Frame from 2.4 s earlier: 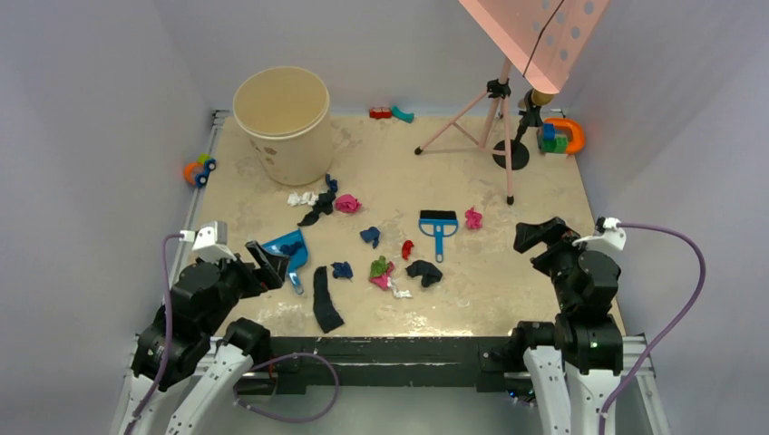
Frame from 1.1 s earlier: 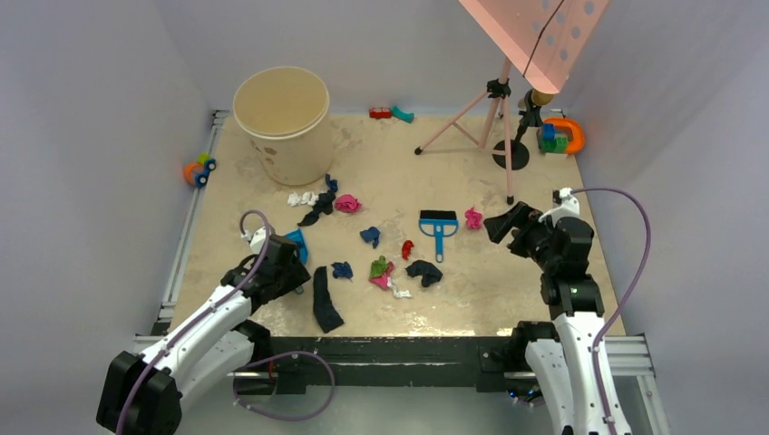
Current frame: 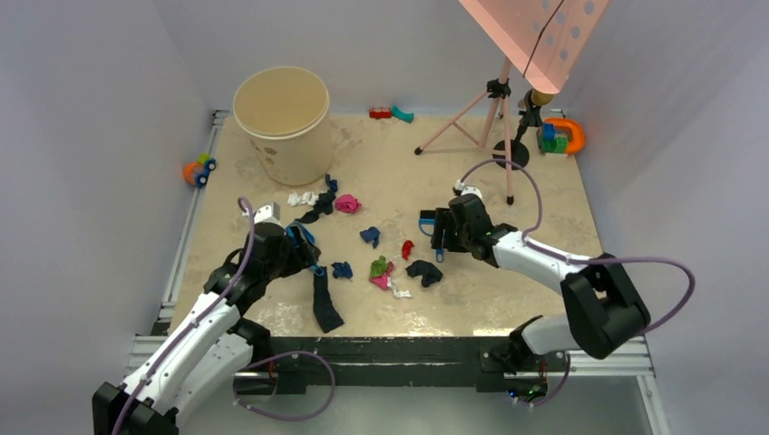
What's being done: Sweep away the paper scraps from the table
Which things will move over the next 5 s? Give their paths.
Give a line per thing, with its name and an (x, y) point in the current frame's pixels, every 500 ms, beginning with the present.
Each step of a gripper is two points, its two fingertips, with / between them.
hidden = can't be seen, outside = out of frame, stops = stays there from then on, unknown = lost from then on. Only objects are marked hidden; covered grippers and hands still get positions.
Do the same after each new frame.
blue hand brush: (439, 230) (436, 230) (424, 219) (413, 226) (414, 227) (413, 205) (408, 191) (405, 191) (406, 196) stops
robot's left gripper: (296, 259)/(318, 251) (298, 265)/(319, 257) (343, 251)/(361, 240) (384, 228)/(396, 219) (401, 220)/(401, 220) (394, 202)/(394, 202) (390, 190)/(390, 189) (388, 193)/(388, 193) (387, 194)/(387, 194) stops
robot's right gripper: (432, 240)/(454, 242) (435, 239)/(438, 239) (427, 233)/(429, 233) (416, 244)/(417, 243) (410, 249)/(428, 246) (419, 241)/(436, 242) (426, 225)/(430, 228) (422, 222)/(424, 224) (424, 222)/(424, 222) (428, 224)/(429, 224) (429, 213)/(437, 218)

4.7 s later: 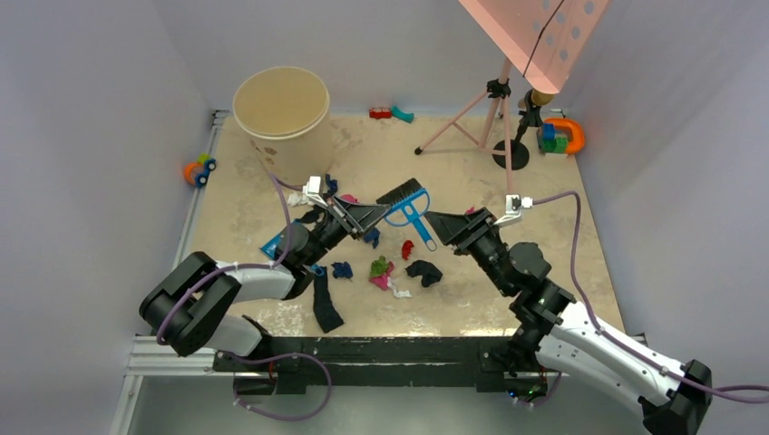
blue hand brush: (407, 205) (409, 186) (413, 167) (417, 167) (422, 170) (426, 172) (437, 185) (458, 214) hidden (457, 233) (452, 230)
blue dustpan: (288, 249) (288, 249) (289, 248) (290, 246) (290, 245) (291, 244) (292, 244) (294, 244) (294, 244) hidden (297, 232)
robot's left gripper: (389, 206)/(389, 206) (389, 188)/(389, 188) (395, 172)/(395, 172) (399, 171)/(399, 171) (401, 172)/(401, 172) (404, 177)/(404, 177) (387, 202)/(386, 186) (316, 229)/(340, 211) (292, 285)/(318, 265) (301, 274)/(320, 256) (312, 263)/(312, 263)
robot's right gripper: (426, 213)/(434, 216) (435, 218)/(442, 225) (444, 205)/(447, 208) (438, 195)/(443, 199) (435, 190)/(441, 193) (442, 190)/(442, 190) (463, 199)/(464, 199) (464, 206)/(465, 206) (463, 227)/(464, 227) (459, 230)/(460, 230) (456, 225)/(457, 225)

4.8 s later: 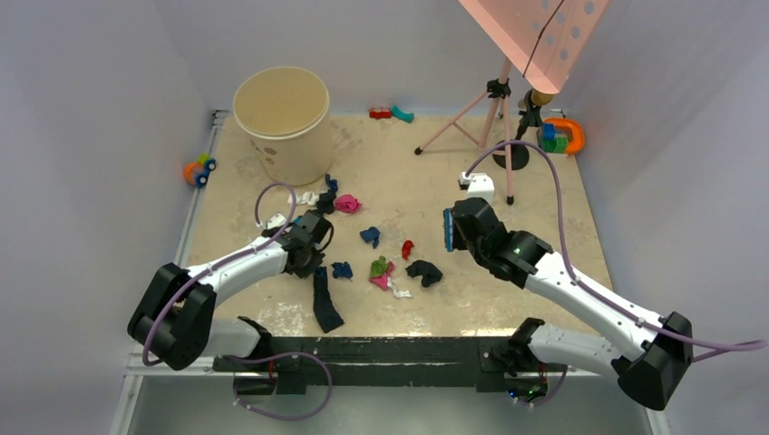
blue hand brush: (453, 230) (450, 230) (448, 230) (451, 234) (450, 237) (442, 239) (361, 242) (329, 298) (369, 268) (316, 225) (294, 213)
blue dustpan: (297, 240) (297, 215) (319, 158) (321, 94) (316, 51) (313, 42) (291, 130) (251, 188) (242, 203) (227, 210) (220, 214)
long black paper strip: (324, 300) (324, 300) (324, 300) (324, 300) (324, 300) (324, 300) (324, 300) (324, 300) hidden (374, 245) (372, 246)
dark blue paper scrap: (342, 270) (342, 270) (342, 270) (342, 270) (342, 270) (342, 270) (342, 270) hidden hidden (395, 232) (395, 232)
dark blue paper scrap: (370, 236) (370, 236) (370, 236) (370, 236) (370, 236) (370, 236) (370, 236) hidden hidden (387, 225) (389, 226)
dark blue paper scrap: hidden (304, 209) (319, 171) (315, 107) hidden hidden hidden hidden hidden hidden hidden
robot's left gripper: (311, 267)/(312, 265) (299, 251)/(300, 251) (318, 196)/(320, 196) (329, 125)/(330, 125) (325, 85)/(325, 84) (320, 67)/(320, 66) (298, 166)/(299, 166) (260, 235)/(261, 234) (255, 241)/(256, 241) (243, 250)/(245, 249) (238, 255)/(239, 255)
robot's right gripper: (457, 226)/(458, 226) (456, 226)/(457, 226) (456, 227)/(457, 227) (461, 232)/(462, 232) (459, 235)/(460, 235) (453, 236)/(454, 235) (379, 222)/(380, 222) (323, 286)/(323, 286) (365, 253)/(366, 252) (328, 214)/(329, 213) (300, 200)/(300, 200)

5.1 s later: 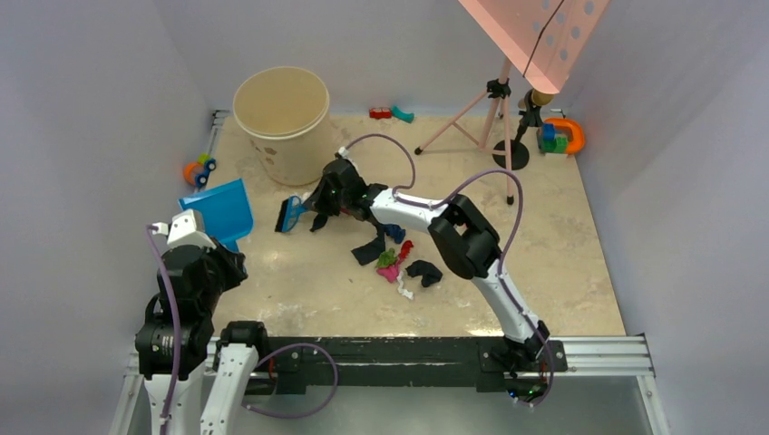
blue hand brush: (292, 213) (364, 218) (334, 184) (343, 185) (404, 199) (441, 211) (383, 285) (412, 265) (353, 248) (375, 244) (399, 227)
blue dustpan: (219, 215) (219, 215) (220, 215) (224, 215) (233, 215) (275, 219) (283, 219) (277, 218) (275, 217) (280, 219) (304, 227)
long black paper strip: (371, 246) (373, 247) (376, 249) (376, 249) (376, 249) (376, 249) (376, 249) (376, 249) (376, 249) (388, 246) (390, 245)
twisted black paper scrap: (323, 210) (361, 237) (365, 240) (365, 240) (365, 240) (365, 240) (365, 240) (365, 240) (365, 240) hidden (384, 230)
crumpled black paper scrap: (424, 273) (424, 273) (424, 273) (424, 273) (424, 273) (424, 273) (424, 273) (437, 270) stops
dark blue paper scrap: (395, 232) (402, 233) (406, 234) (407, 234) (407, 234) (407, 234) hidden hidden hidden (413, 233) (415, 232)
dark blue paper scrap: (389, 226) (396, 226) (401, 222) (405, 220) (405, 220) (405, 220) (405, 220) hidden hidden hidden hidden
small dark blue paper scrap: hidden (332, 183) (332, 183) (343, 187) (373, 195) (376, 196) (376, 196) (376, 196) hidden hidden (376, 196)
crumpled white paper scrap: (308, 198) hidden (379, 219) (379, 219) (379, 219) (379, 219) (379, 219) (379, 219) hidden (379, 219) (379, 219)
small white paper scrap: (404, 288) (404, 288) (404, 288) (404, 288) (404, 288) (404, 288) (404, 288) hidden (429, 263) stops
round pink paper scrap: (347, 203) hidden hidden hidden (401, 197) (401, 197) (401, 197) (401, 197) hidden hidden (401, 197)
folded pink paper scrap: (389, 272) (389, 272) (389, 272) (389, 272) (389, 272) (389, 272) (389, 272) hidden (418, 256) (421, 257) (429, 256)
green paper scrap: (387, 258) (387, 258) (387, 258) (387, 258) (387, 258) (387, 258) (387, 258) (400, 252) (403, 254) (408, 255) (416, 252)
red paper scrap: (407, 250) (407, 250) (407, 250) (407, 250) (407, 250) (407, 250) hidden hidden (410, 245) (417, 244) (427, 244)
robot's left gripper: (238, 255)/(239, 255) (239, 255)/(240, 255) (239, 256)/(241, 256) (241, 256)/(242, 255) (248, 255)/(249, 254) (281, 255)/(282, 255) (285, 256)/(286, 255) (280, 255)/(281, 255) (279, 255)/(280, 254) (282, 255)/(283, 255) (298, 258)/(299, 258)
robot's right gripper: (306, 205)/(306, 205) (374, 210)/(375, 211) (353, 181)/(354, 181) (349, 186)/(350, 187) (414, 195)/(415, 196) (465, 202)/(467, 203) (393, 277)/(394, 276) (419, 256)/(420, 256) (362, 236)/(363, 235) (373, 236)/(374, 236) (411, 213)/(412, 212)

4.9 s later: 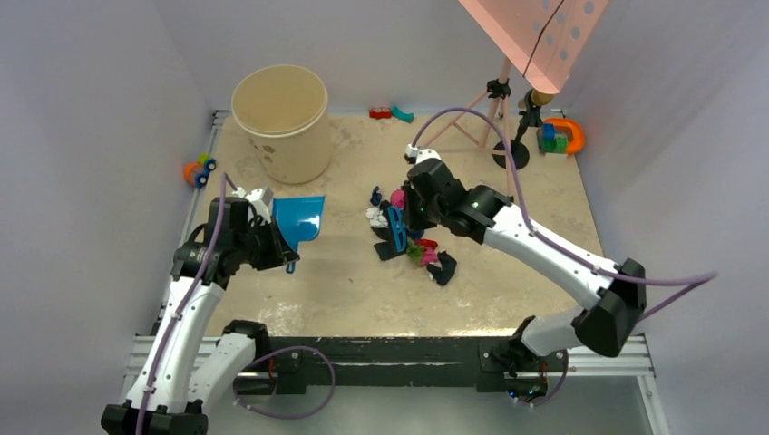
blue hand brush: (399, 227) hidden (482, 220) (454, 233) (414, 253) (434, 244) (465, 265) (444, 272) (431, 264) (432, 267) (434, 270)
blue dustpan: (298, 222) (346, 260) (370, 288) (379, 297) (386, 285) (386, 285) (380, 282) (372, 270) (359, 225) (332, 126) (307, 70)
twisted black paper scrap: (384, 230) (384, 230) (385, 230) hidden hidden (388, 211) stops
crumpled black paper scrap: (442, 268) (442, 268) (442, 268) (442, 268) (433, 283) (434, 289) stops
small white paper scrap: (433, 267) (433, 267) (433, 267) (433, 267) (422, 286) (422, 297) stops
crumpled pink paper scrap: hidden (473, 219) (473, 219) (443, 238) (410, 266) (408, 308) stops
folded pink paper scrap: (429, 256) (429, 256) (429, 256) (428, 256) (405, 265) (393, 280) (384, 278) (374, 265) (360, 222) (335, 131) (300, 84)
green paper scrap: (416, 252) (416, 252) (416, 252) (414, 253) (397, 258) (390, 263) (388, 261) (387, 268) stops
red paper scrap: (427, 244) (427, 244) (427, 244) (424, 243) hidden (404, 278) (397, 275) (389, 262) (376, 216) (343, 119) (302, 73)
robot's left gripper: (295, 257)/(296, 256) (327, 283)/(328, 283) (343, 307)/(344, 308) (353, 317)/(354, 318) (360, 304)/(361, 304) (360, 303)/(361, 304) (356, 301)/(357, 302) (348, 290)/(349, 291) (336, 253)/(337, 254) (322, 159)/(323, 159) (314, 99)/(314, 98)
robot's right gripper: (406, 217)/(407, 217) (467, 194)/(468, 194) (481, 197)/(482, 196) (444, 222)/(444, 222) (415, 242)/(416, 241) (434, 235)/(435, 234) (467, 252)/(468, 252) (439, 258)/(440, 258) (442, 251)/(443, 251) (444, 255)/(445, 255) (447, 260)/(448, 260)

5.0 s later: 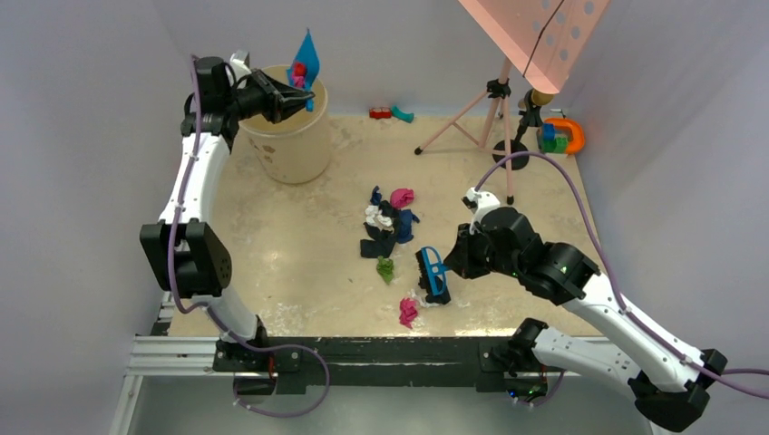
blue hand brush: (434, 270) (430, 270) (407, 304) (422, 296) (411, 249) (357, 245) (405, 229) (464, 231) (493, 251) (442, 256) (401, 259)
blue dustpan: (305, 66) (291, 45) (307, 65) (325, 125) (317, 209) (301, 222) (332, 246) (360, 271) (371, 282) (376, 281) (377, 282)
long black paper strip: (379, 244) (379, 244) (379, 244) (379, 244) (379, 244) (381, 244) (423, 235) (435, 231) (435, 231) (430, 233) (420, 242)
twisted black paper scrap: (388, 211) (388, 211) (388, 211) (388, 211) (388, 211) hidden (407, 227) (410, 225) (410, 225) (410, 225) hidden
crumpled black paper scrap: (434, 290) (434, 290) (434, 290) (442, 288) (476, 270) (477, 269) (477, 269) (477, 269) (477, 269) (431, 269) (391, 273)
dark blue paper scrap: (404, 234) (404, 234) (404, 234) (404, 234) (404, 234) (404, 234) hidden (442, 214) (442, 214) hidden hidden
dark blue paper scrap: (406, 219) (406, 219) (406, 219) (406, 219) (406, 219) hidden (417, 207) (417, 207) (417, 207) (417, 207) hidden
small white paper scrap: (422, 298) (422, 298) (422, 298) (437, 303) (455, 278) (455, 278) (455, 278) (455, 278) (455, 278) hidden hidden
crumpled pink paper scrap: (408, 312) (408, 312) (408, 312) (419, 302) (440, 276) (441, 275) (441, 275) (441, 275) (441, 275) (412, 275) (383, 280)
green paper scrap: (386, 269) (386, 269) (386, 269) (386, 269) (386, 269) (386, 269) (402, 267) (407, 267) (407, 267) (401, 263) hidden
robot's left gripper: (312, 97)/(313, 96) (301, 72)/(300, 71) (316, 93)/(316, 92) (328, 167)/(328, 167) (314, 247)/(314, 247) (297, 258)/(298, 258) (314, 274)/(315, 274) (336, 297)/(337, 298) (338, 292)/(339, 293) stops
robot's right gripper: (447, 260)/(448, 260) (443, 260)/(444, 260) (414, 287)/(415, 287) (426, 282)/(427, 281) (419, 239)/(419, 238) (361, 230)/(362, 229) (418, 215)/(419, 215) (489, 218)/(490, 218) (493, 237)/(494, 237) (451, 244)/(452, 244) (402, 241)/(403, 241)

